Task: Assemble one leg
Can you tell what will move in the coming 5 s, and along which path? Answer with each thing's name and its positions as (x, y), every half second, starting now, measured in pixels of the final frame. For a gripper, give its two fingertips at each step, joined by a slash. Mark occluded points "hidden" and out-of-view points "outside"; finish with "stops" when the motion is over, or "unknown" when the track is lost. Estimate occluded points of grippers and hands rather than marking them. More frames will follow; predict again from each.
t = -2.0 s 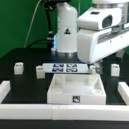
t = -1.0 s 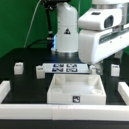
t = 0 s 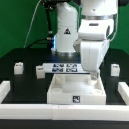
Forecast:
white square tabletop: (77, 89) (77, 89) (77, 89) (77, 89) (77, 89) (77, 90) (77, 91) (83, 93) (95, 96) (97, 96) (97, 96)
gripper: (95, 78)/(99, 69) (90, 79)/(90, 70) (90, 79)/(89, 71) (83, 80)/(83, 72) (83, 84)/(83, 75) (83, 81)/(83, 78) (83, 80)/(83, 79) (86, 82)/(86, 81) (98, 84)/(97, 83) (99, 83)/(99, 83) (99, 86)/(98, 80)

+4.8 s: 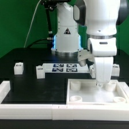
gripper: (99, 85)/(98, 81) (100, 88)/(97, 79) (99, 83)/(98, 74) (97, 74)/(99, 68) (91, 73)/(102, 68) (94, 69)/(112, 67) (99, 67)/(118, 68) (107, 67)/(125, 68) (107, 67)/(125, 67) (105, 66)/(122, 67) (105, 65)/(122, 65)

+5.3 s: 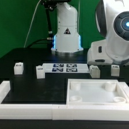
white table leg: (115, 70) (115, 70) (115, 70) (115, 70) (115, 70) (114, 66) (115, 59) (116, 59) (119, 57) (121, 56) (123, 54)
gripper: (105, 66)/(122, 66) (107, 66)/(124, 67) (107, 68)/(124, 68) (111, 68)/(120, 68) (112, 68)/(119, 68) (110, 60)/(118, 60) (112, 57)/(120, 57) (112, 57)/(120, 56) (115, 52)/(123, 52) (115, 51)/(123, 50) (118, 48)/(127, 47)

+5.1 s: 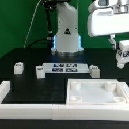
white table leg: (123, 54) (118, 57) (115, 64) (116, 69) (118, 74) (120, 80) (122, 85) (122, 88) stops
gripper: (118, 49)/(127, 48) (108, 52)/(118, 52) (108, 61)/(118, 60) (107, 61)/(117, 60) (113, 71)/(123, 70) (113, 75)/(124, 74) (114, 78)/(124, 76) (115, 81)/(125, 79) (115, 82)/(125, 80) (109, 82)/outside (109, 81)/outside

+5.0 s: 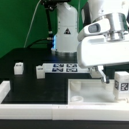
gripper: (109, 81)/outside (110, 71)/outside (107, 71)/outside (109, 71)/outside (114, 82)/outside (113, 85)/outside (116, 84)/outside (117, 83)/(128, 82) (116, 83)/(128, 84) (119, 82)/(128, 85) (114, 80)/outside

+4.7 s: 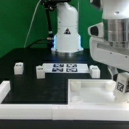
gripper: (118, 81)/outside (113, 80)/outside (113, 83)/outside (114, 85)/outside (118, 83)/(127, 81) (115, 83)/(126, 82) (116, 82)/(128, 84) (121, 81)/outside (116, 79)/outside (112, 81)/outside (113, 85)/outside

